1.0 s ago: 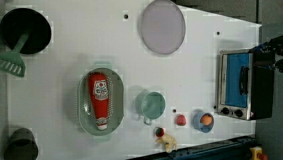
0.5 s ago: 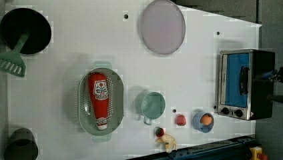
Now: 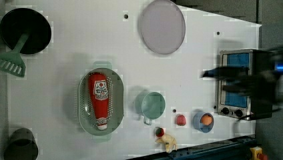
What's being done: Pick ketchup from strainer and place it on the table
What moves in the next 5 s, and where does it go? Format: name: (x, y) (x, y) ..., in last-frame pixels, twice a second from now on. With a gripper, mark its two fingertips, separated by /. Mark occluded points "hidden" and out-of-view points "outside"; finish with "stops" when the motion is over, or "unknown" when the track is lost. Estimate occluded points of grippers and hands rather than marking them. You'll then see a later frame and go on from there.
red ketchup bottle: (100, 99) (100, 99) (100, 99) (100, 99) (102, 99) (102, 100) (108, 97) (136, 87) (180, 70) (207, 70) (207, 78)
black robot gripper: (201, 75)/(220, 88) (134, 104)/(154, 106) (109, 111)/(126, 112) (99, 112)/(116, 111) (95, 105)/(113, 104) (93, 101)/(110, 101) (99, 99)/(115, 99) (126, 87)/(142, 90) (168, 67)/(184, 74) (198, 67)/(211, 77) (200, 74)/(211, 86)

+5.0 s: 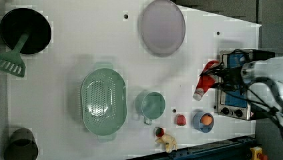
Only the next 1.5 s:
red ketchup bottle: (207, 79) (188, 83) (182, 84) (183, 84)
black robot gripper: (199, 75)/(210, 87) (191, 79)/(203, 92) (224, 58)/(234, 74) (254, 50)/(264, 69)

